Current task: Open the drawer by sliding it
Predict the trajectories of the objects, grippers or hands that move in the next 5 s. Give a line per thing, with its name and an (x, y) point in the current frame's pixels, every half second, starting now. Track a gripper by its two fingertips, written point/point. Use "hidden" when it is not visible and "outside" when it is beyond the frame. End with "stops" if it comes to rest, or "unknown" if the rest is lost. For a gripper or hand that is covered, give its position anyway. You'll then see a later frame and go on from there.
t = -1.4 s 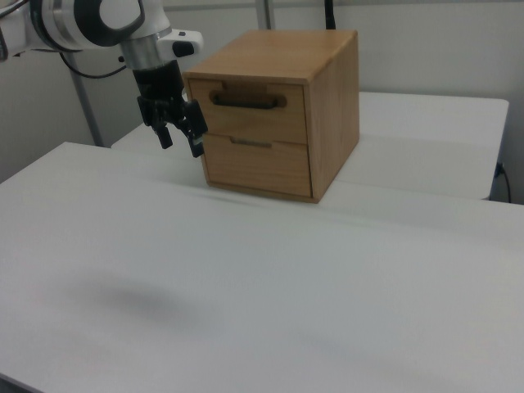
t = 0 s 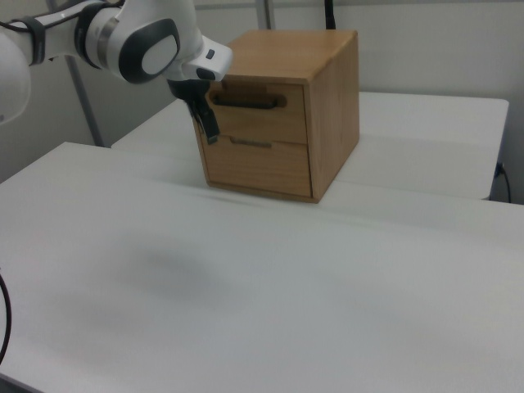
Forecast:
wooden drawer with black handle: (251, 111) (251, 111) (251, 111) (250, 112) (244, 120) (239, 127) (233, 135) (227, 143) (223, 148) stops
black robot gripper: (214, 134)/(212, 142) (231, 110)/(230, 131) (244, 93)/(244, 118) (245, 101)/(245, 110) (235, 111)/(235, 120) (226, 120)/(225, 129) (213, 137)/(210, 146) (198, 155)/(193, 164) (182, 167)/(183, 175) (163, 164)/(186, 170) (147, 161)/(188, 166)

